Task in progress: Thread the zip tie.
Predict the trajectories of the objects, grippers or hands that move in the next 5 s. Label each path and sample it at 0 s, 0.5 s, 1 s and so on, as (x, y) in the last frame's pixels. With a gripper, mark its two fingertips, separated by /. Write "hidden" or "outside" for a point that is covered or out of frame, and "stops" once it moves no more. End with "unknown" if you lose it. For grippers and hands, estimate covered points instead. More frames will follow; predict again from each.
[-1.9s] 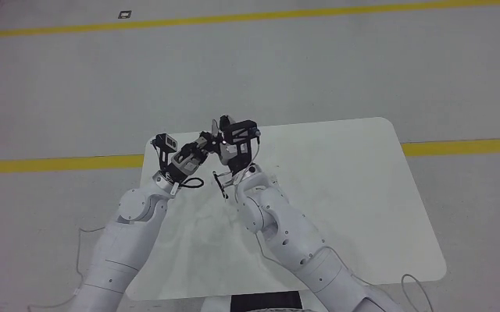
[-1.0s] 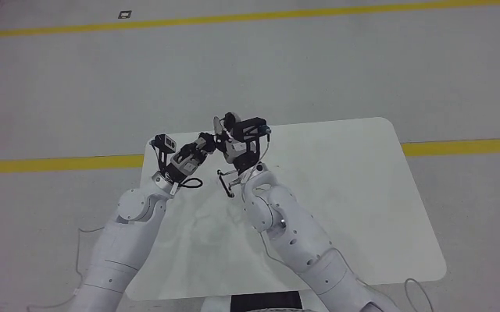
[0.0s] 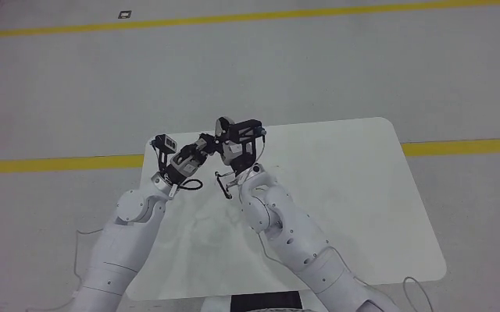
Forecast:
black zip tie: (220, 130) (214, 125) (208, 120) (206, 117) (195, 119) (198, 119) (198, 121) (199, 123) (200, 126) stops
black zip tie: (211, 141) (206, 136) (200, 131) (199, 129) (191, 133) (192, 132) (194, 134) (195, 136) (197, 139) stops
robot's left gripper: (213, 137)/(212, 136) (208, 132)/(208, 132) (202, 128)/(201, 128) (200, 127)/(199, 126) (192, 131)/(192, 130) (193, 130)/(193, 130) (199, 132)/(199, 132) (198, 139)/(198, 138) (199, 138)/(199, 138) stops
robot's right gripper: (218, 120)/(218, 120) (214, 120)/(232, 116) (203, 135)/(248, 118) (204, 136)/(249, 119) (202, 147)/(245, 117) (204, 150)/(244, 118) (200, 155)/(236, 120) (201, 156)/(234, 121) (201, 157)/(235, 121) (203, 159)/(236, 124) (204, 150)/(223, 130)

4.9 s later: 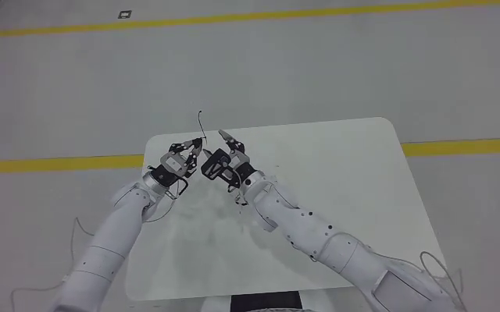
black zip tie: (202, 127) (202, 127) (202, 127) (201, 128) (202, 130) (206, 134) (211, 136) (213, 136) (216, 135) (218, 134) (220, 133)
robot's right gripper: (204, 152)/(226, 129) (202, 148)/(218, 131) (204, 143)/(211, 135) (207, 139)/(208, 139) (211, 139)/(211, 139) (220, 136)/(220, 135) (224, 135)/(224, 135) (227, 134)/(227, 134) (231, 133)/(231, 133) (233, 131)/(234, 131) (235, 130)/(235, 130)

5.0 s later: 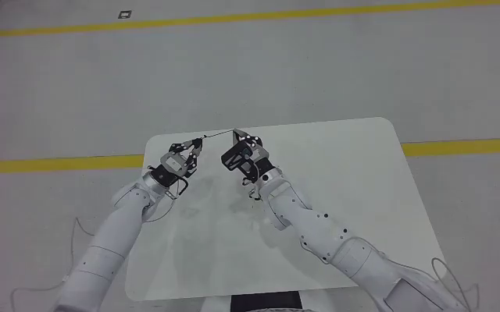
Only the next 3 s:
black zip tie: (220, 133) (220, 138) (220, 142) (220, 144) (220, 144) (214, 148) (208, 153)
black zip tie: (201, 139) (200, 139) (200, 139) (200, 140) (200, 140) (194, 142) (187, 145)
robot's left gripper: (203, 139)/(202, 139) (203, 139)/(202, 139) (203, 139)/(202, 139) (203, 139)/(202, 139) (203, 139)/(202, 139) (198, 140)/(198, 140) (185, 145)/(185, 145)
robot's right gripper: (235, 130)/(235, 130) (229, 141)/(258, 121) (232, 142)/(274, 116) (242, 137)/(288, 115) (253, 134)/(301, 113) stops

